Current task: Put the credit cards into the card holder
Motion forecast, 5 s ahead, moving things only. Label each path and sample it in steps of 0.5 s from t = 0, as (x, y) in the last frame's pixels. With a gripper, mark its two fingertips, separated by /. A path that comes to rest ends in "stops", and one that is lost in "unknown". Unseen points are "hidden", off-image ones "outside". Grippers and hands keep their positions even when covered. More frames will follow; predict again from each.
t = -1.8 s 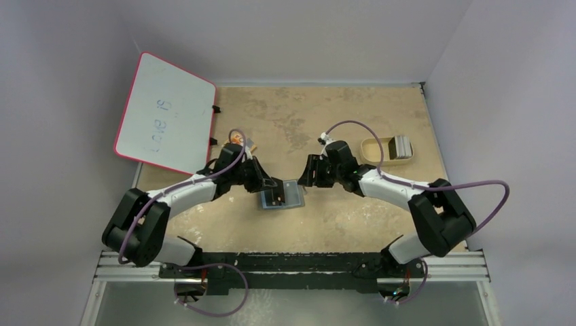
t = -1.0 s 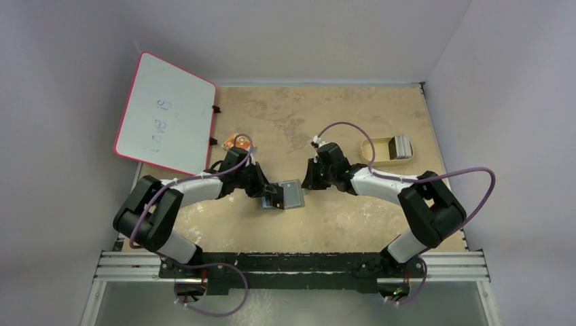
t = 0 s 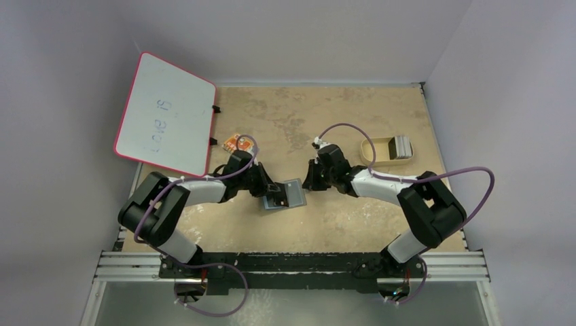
robot's left gripper: (279, 189)/(279, 189) (276, 187)/(277, 187) (278, 187)/(279, 187) (280, 190)/(281, 190) (283, 192)/(283, 191) (280, 187)/(281, 187) (283, 188)/(284, 187) (278, 187)/(285, 185) (275, 188)/(283, 185) (279, 189)/(286, 185) (285, 189)/(293, 186)

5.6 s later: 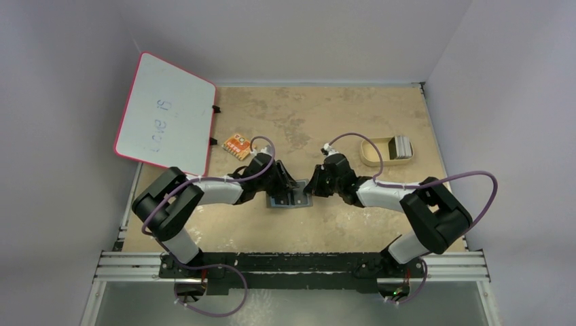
robot's left gripper: (292, 190)/(299, 185) (287, 189)/(296, 185) (267, 190)/(280, 186) (263, 194)/(268, 192) (265, 196)/(269, 194) (271, 194)/(275, 192) (277, 189)/(277, 189) (272, 176)/(273, 176) (272, 180)/(273, 180) (275, 186)/(277, 186) (275, 189)/(276, 189)
robot's right gripper: (304, 190)/(305, 190) (305, 191)/(305, 191) (305, 191)/(305, 191) (305, 192)/(305, 192) (305, 192)/(305, 192) (305, 192)/(306, 192) (303, 189)/(308, 190) (295, 177)/(307, 177) (298, 173)/(311, 173) (342, 135)/(355, 136) (381, 126)/(396, 127)

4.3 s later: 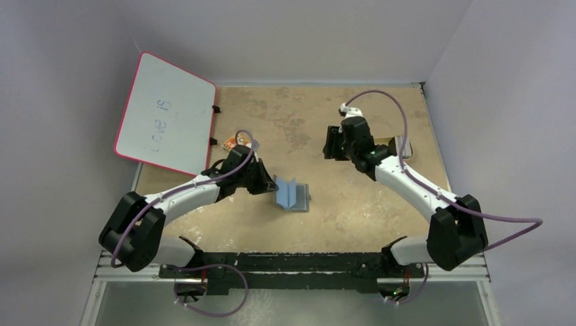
robot's right gripper: (324, 150)/(337, 150) (370, 129)/(384, 130) (392, 132)/(406, 132) (397, 142)/(410, 142) (396, 142)/(408, 142) (396, 143)/(408, 143) (401, 143)/(404, 143) (402, 142)/(403, 142) (403, 138)/(404, 139) (395, 140)/(408, 141) (403, 145)/(408, 146)

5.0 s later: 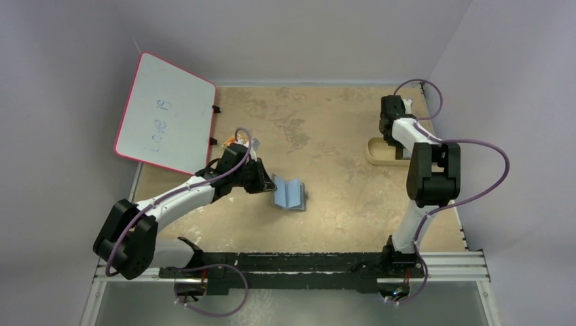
black credit card: (399, 150) (401, 150) (401, 147) (355, 157) (309, 168) (297, 177) (299, 183) (297, 186) stops
robot's right gripper: (403, 145)/(408, 146) (406, 143)/(408, 143) (395, 133)/(395, 133) (352, 127)/(352, 127) (302, 161)/(302, 161) (301, 168)/(301, 168) (303, 180)/(303, 180) (300, 182)/(300, 182) stops

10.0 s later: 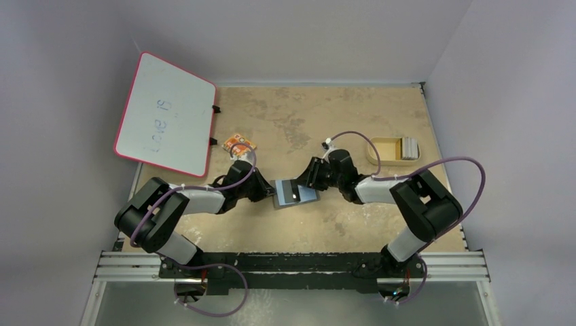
robot's left gripper: (275, 192)/(276, 191) (275, 192)/(276, 191) (275, 192)/(276, 192) (270, 196)/(274, 194) (271, 197)/(276, 195) (276, 195)/(277, 195) (282, 191)/(285, 189) (289, 189)/(292, 187) (287, 185)/(290, 184) stops
robot's right gripper: (295, 181)/(301, 183) (286, 186)/(292, 187) (287, 186)/(293, 187) (300, 178)/(312, 178) (312, 186)/(322, 185) (316, 184)/(318, 183) (304, 181)/(306, 181) (302, 187)/(303, 187) stops

